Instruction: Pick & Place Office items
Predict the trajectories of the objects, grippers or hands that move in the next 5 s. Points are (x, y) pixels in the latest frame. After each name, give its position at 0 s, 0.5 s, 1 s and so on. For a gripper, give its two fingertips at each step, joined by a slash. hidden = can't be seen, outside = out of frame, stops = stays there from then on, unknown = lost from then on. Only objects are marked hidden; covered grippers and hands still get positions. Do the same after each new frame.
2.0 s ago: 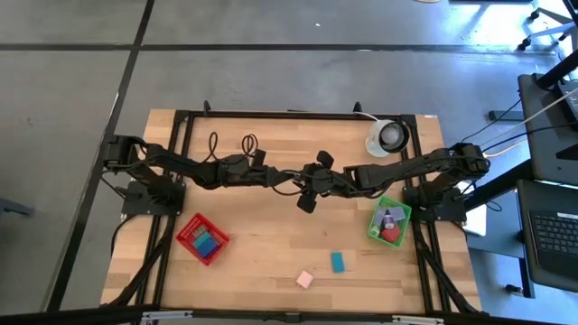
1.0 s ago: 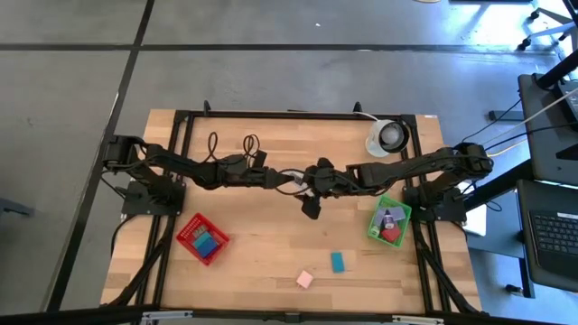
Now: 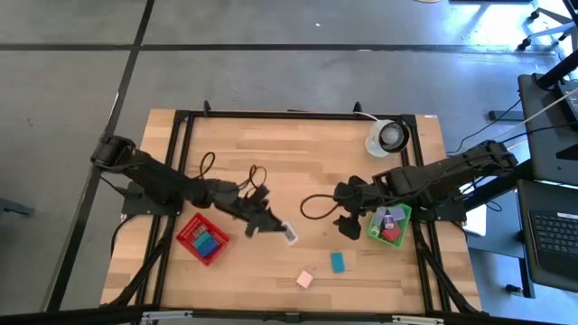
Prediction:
small white box: (288, 233) (256, 238) hidden hidden hidden hidden (210, 231) stops
robot's left gripper: (287, 227)/(286, 229) (233, 237)/(235, 241) (210, 229)/(213, 231) (208, 231)/(211, 232) (203, 232)/(211, 235) (208, 223)/(217, 226) (221, 207)/(230, 209) (222, 203)/(230, 207) (222, 203)/(230, 208) (225, 206)/(233, 210) (226, 207)/(234, 211)
robot's right gripper: (334, 223)/(338, 205) (333, 222)/(338, 204) (332, 216)/(337, 198) (331, 214)/(337, 196) (331, 214)/(337, 195) (333, 223)/(344, 211) (338, 249)/(353, 241) (334, 258)/(349, 253) (330, 251)/(341, 244) (325, 239)/(336, 233) (321, 242)/(332, 236)

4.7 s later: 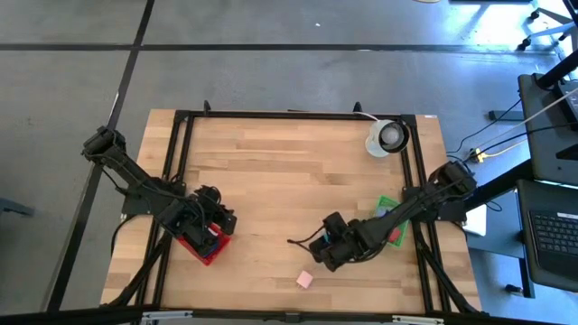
teal rectangular box: hidden hidden hidden hidden hidden (305, 186) (310, 183) (307, 179) (303, 176) (293, 185) (280, 203)
robot's left gripper: (226, 207)/(234, 211) (226, 207)/(234, 212) (227, 207)/(234, 211) (227, 205)/(235, 210) (240, 194)/(247, 198) (253, 191)/(259, 195) (274, 176)/(281, 182) (297, 178)/(302, 183) (301, 178)/(305, 180) stops
robot's right gripper: (319, 242)/(331, 235) (321, 243)/(333, 237) (322, 241)/(332, 235) (321, 241)/(329, 236) (300, 214)/(307, 205) (299, 189)/(305, 177) (307, 185)/(311, 173) (302, 187)/(305, 175) (298, 181)/(302, 169) (299, 181)/(303, 168) (308, 198)/(312, 176)

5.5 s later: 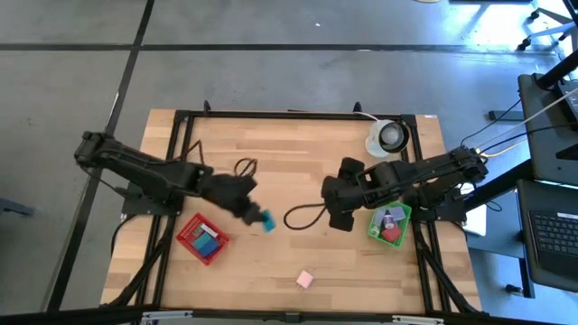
pink square block: (304, 279) (304, 279) (304, 279) (304, 279) (304, 279) (304, 279) (304, 279) (304, 279) (304, 279) (304, 279) (299, 266)
robot's left gripper: (268, 217)/(270, 218) (204, 234)/(208, 235) (192, 229)/(196, 230) (191, 229)/(195, 231) (190, 230)/(198, 233) (207, 234)/(217, 237) (228, 230)/(237, 233) (233, 233)/(243, 241) (235, 230)/(245, 237) (238, 224)/(249, 229) (241, 218)/(251, 223)
robot's right gripper: (330, 205)/(335, 183) (325, 198)/(331, 177) (321, 195)/(327, 174) (319, 196)/(326, 174) (319, 199)/(326, 178) (321, 212)/(326, 190) (317, 257)/(314, 234) (314, 285)/(303, 264) (312, 288)/(299, 271) (312, 286)/(300, 272) (305, 279)/(299, 268)

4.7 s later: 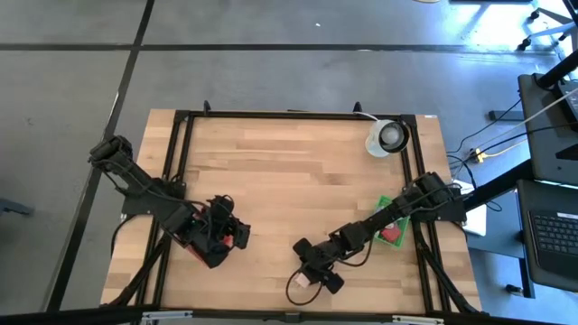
pink square block: (303, 279) (295, 257) (306, 202) hidden hidden hidden hidden (383, 223) (385, 225) (390, 228) hidden
robot's left gripper: (240, 221)/(250, 226) (241, 218)/(251, 224) (245, 206)/(255, 211) (248, 187)/(260, 190) (248, 173)/(260, 177) (256, 154)/(267, 160) (263, 152)/(274, 159) stops
robot's right gripper: (310, 284)/(301, 273) (299, 265)/(296, 253) (298, 205)/(301, 192) (316, 180)/(320, 166) (321, 178)/(326, 167) (374, 210)/(382, 202) (387, 219)/(396, 211) (382, 229)/(390, 222) (386, 237)/(394, 228) (394, 236)/(401, 226) (392, 234)/(401, 224)

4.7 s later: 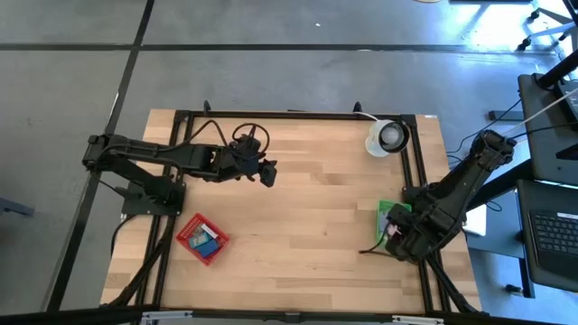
robot's left gripper: (266, 154)/(277, 161) (266, 154)/(276, 161) (266, 153)/(276, 160) (266, 154)/(276, 160) (266, 154)/(276, 160) (268, 153)/(277, 160) (256, 144)/(263, 153) (251, 143)/(256, 154) (235, 143)/(240, 153) (229, 147)/(231, 157) (226, 149)/(228, 157)
robot's right gripper: (396, 238)/(404, 228) (391, 229)/(400, 220) (394, 229)/(402, 219) (393, 230)/(403, 219) (395, 232)/(407, 221) (389, 222)/(400, 213) (380, 207)/(387, 196) (378, 209)/(383, 194) (374, 200)/(380, 186) (370, 200)/(373, 187) (370, 200)/(369, 187)

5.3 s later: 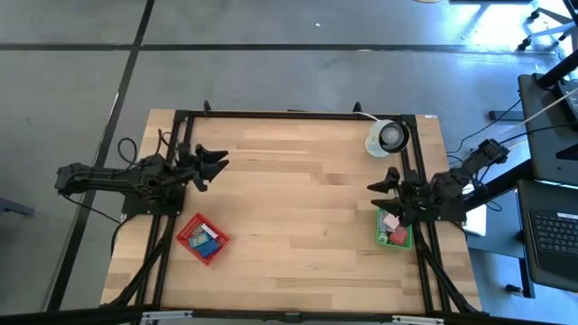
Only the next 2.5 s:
robot's right gripper: (371, 201)/(368, 188) (370, 200)/(365, 187) (364, 188)/(363, 175) (364, 183)/(365, 171) stops

